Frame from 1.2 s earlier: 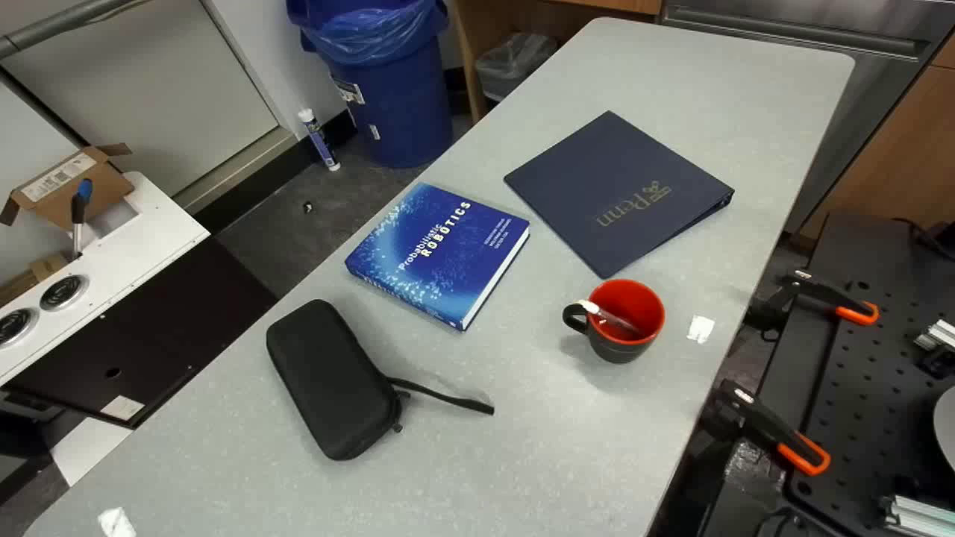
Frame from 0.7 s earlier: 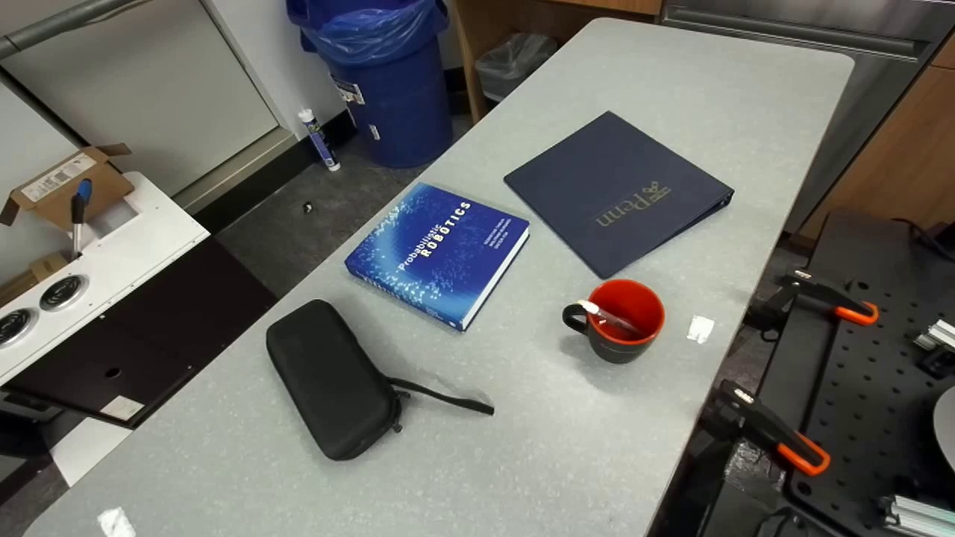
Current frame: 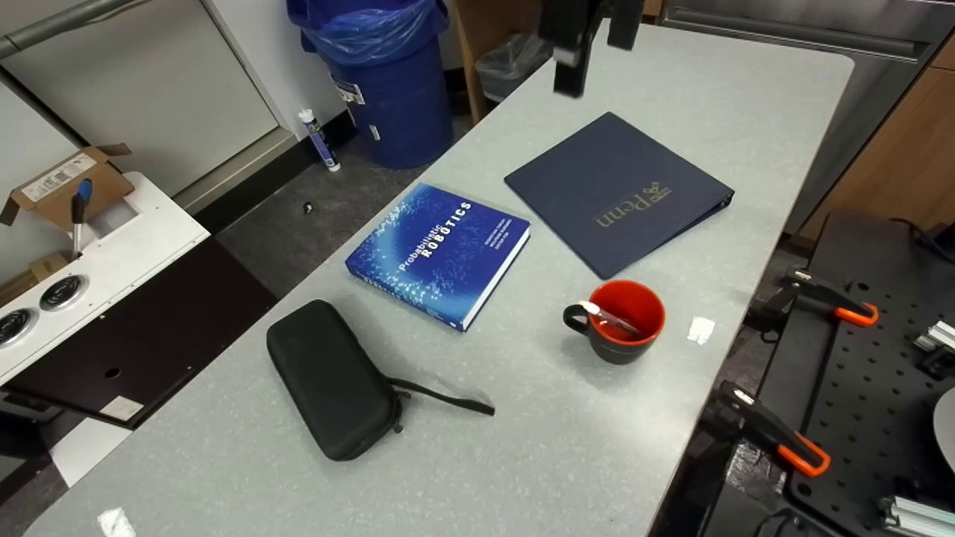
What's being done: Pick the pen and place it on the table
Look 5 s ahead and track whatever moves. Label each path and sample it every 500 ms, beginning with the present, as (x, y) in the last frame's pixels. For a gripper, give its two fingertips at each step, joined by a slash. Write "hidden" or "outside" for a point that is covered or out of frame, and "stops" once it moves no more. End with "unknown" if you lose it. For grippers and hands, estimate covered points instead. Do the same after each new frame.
white marker pen: (610, 316) (610, 316) (610, 316) (610, 316) (610, 316) (610, 316) (610, 316) (611, 316) (614, 315) (615, 309) (597, 284)
gripper: (620, 40)/(571, 85) (613, 58)/(566, 106) (594, 145)/(560, 205) (598, 214)/(583, 281) (599, 218)/(585, 284) (604, 243)/(595, 309) (603, 259)/(596, 323) (591, 269)/(583, 325) (582, 290)/(580, 309) (579, 293)/(578, 297) (556, 262)/(555, 265)

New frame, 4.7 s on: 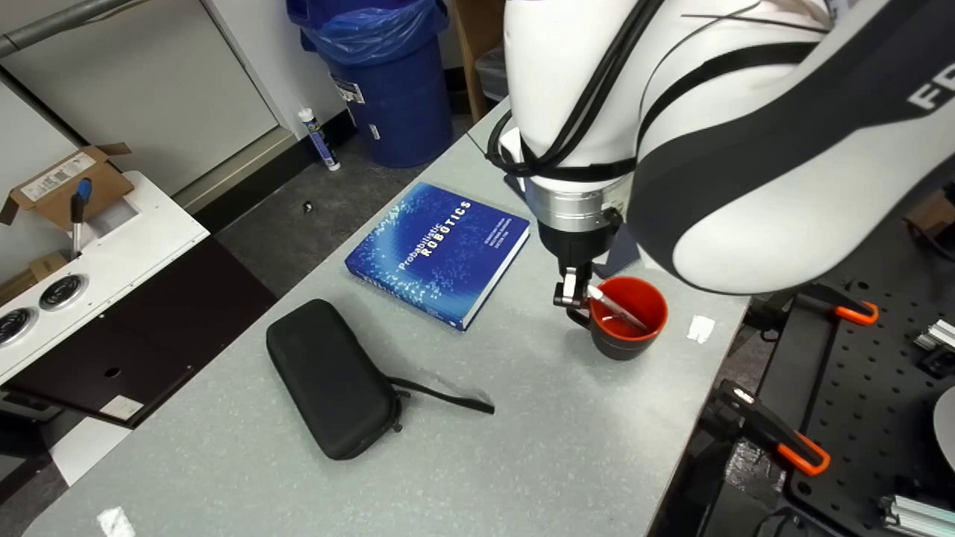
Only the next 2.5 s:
white marker pen: (615, 307) (588, 272) (572, 318) (557, 370) (556, 396) (557, 402)
gripper: (576, 289)/(575, 293) (547, 244)/(546, 248) (509, 278)/(508, 282) (505, 355)/(504, 359) (507, 365)/(503, 383) (501, 342)/(487, 398)

